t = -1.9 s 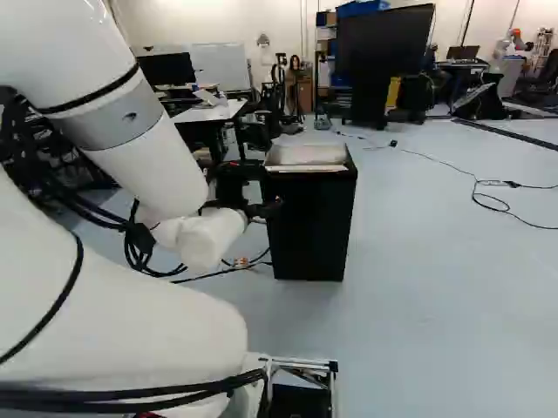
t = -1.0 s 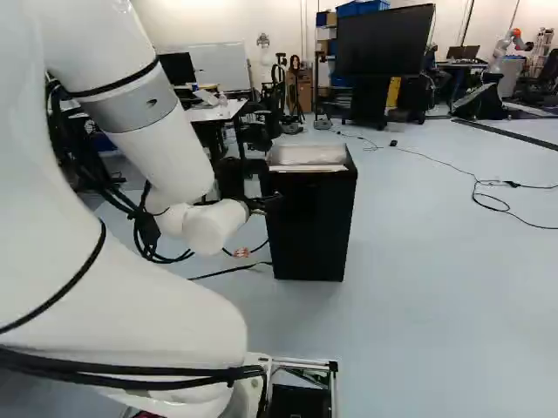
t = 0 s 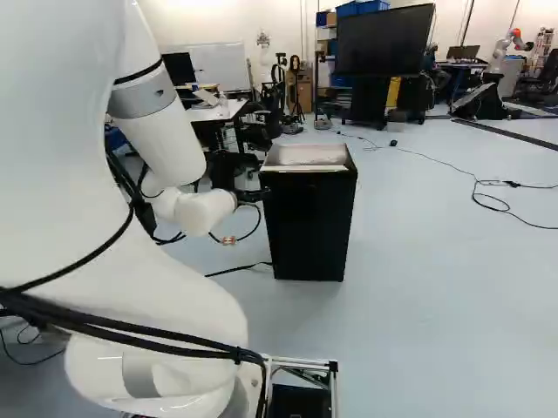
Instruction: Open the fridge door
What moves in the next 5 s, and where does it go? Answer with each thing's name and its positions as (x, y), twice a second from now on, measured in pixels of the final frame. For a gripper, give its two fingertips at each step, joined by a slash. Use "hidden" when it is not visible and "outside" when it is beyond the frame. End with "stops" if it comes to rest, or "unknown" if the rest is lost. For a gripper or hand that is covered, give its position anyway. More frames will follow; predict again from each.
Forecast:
robot's right gripper: (232, 188)/(267, 190) (228, 188)/(263, 192) (226, 189)/(259, 196) (226, 194)/(256, 202) (227, 195)/(255, 205) (229, 195)/(254, 206) (229, 189)/(252, 202) (234, 182)/(254, 198) (242, 176)/(259, 194) (252, 174)/(267, 193) (258, 174)/(273, 193)

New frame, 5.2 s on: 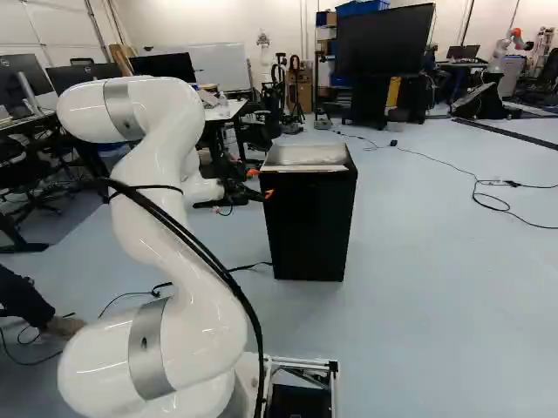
black mini fridge door: (309, 227) (309, 227) (309, 227) (309, 227) (309, 229) (309, 237) (310, 241) (310, 242) (312, 245) (317, 250) (324, 255)
robot's right gripper: (258, 174)/(274, 193) (260, 175)/(274, 195) (260, 175)/(274, 195) (261, 176)/(275, 195) (263, 178)/(278, 197) (262, 185)/(277, 205) (262, 193)/(277, 213) (264, 199)/(280, 220) (271, 206)/(287, 229) (282, 213)/(298, 238) (296, 221)/(311, 249)

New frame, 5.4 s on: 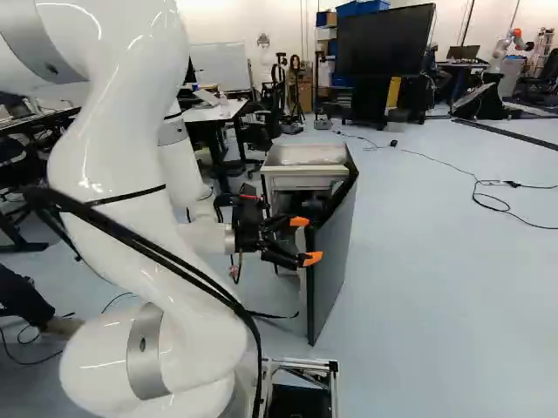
black mini fridge door: (329, 259) (335, 262) (337, 263) (336, 263) (337, 263) (350, 265) (361, 265) stops
robot's right gripper: (310, 226)/(324, 258) (323, 231)/(335, 267) (315, 226)/(329, 260) (323, 218)/(332, 252) (338, 219)/(342, 254) (356, 217)/(356, 253) (378, 218)/(371, 256) (400, 218)/(388, 257) (409, 216)/(396, 255) (400, 208)/(388, 249) (377, 214)/(370, 254)

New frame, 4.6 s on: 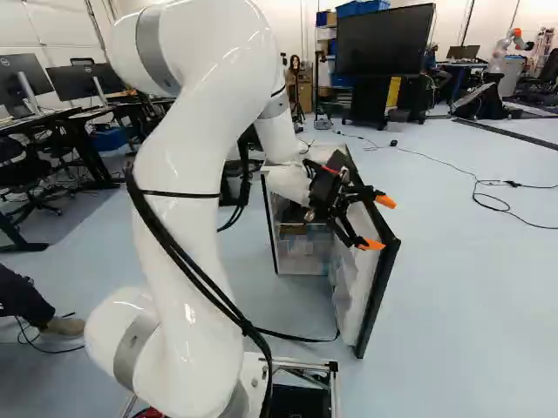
robot's right gripper: (396, 209)/(384, 250) (372, 214)/(366, 255) (348, 211)/(351, 249) (322, 206)/(335, 239) (308, 202)/(326, 231) (307, 201)/(325, 229) (303, 197)/(324, 223) (294, 193)/(320, 216) (282, 189)/(312, 207) (266, 190)/(300, 201) (253, 193)/(290, 199)

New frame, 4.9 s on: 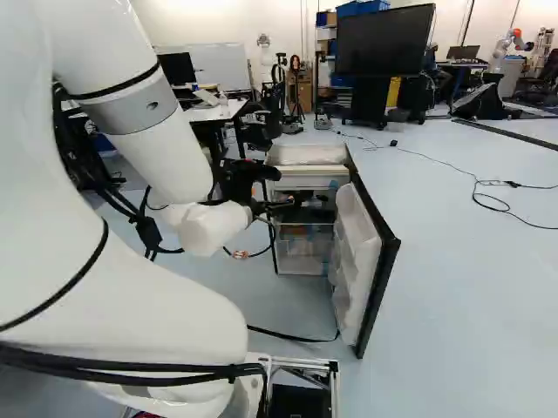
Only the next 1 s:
robot's right gripper: (255, 192)/(292, 200) (246, 196)/(284, 199) (241, 199)/(279, 200)

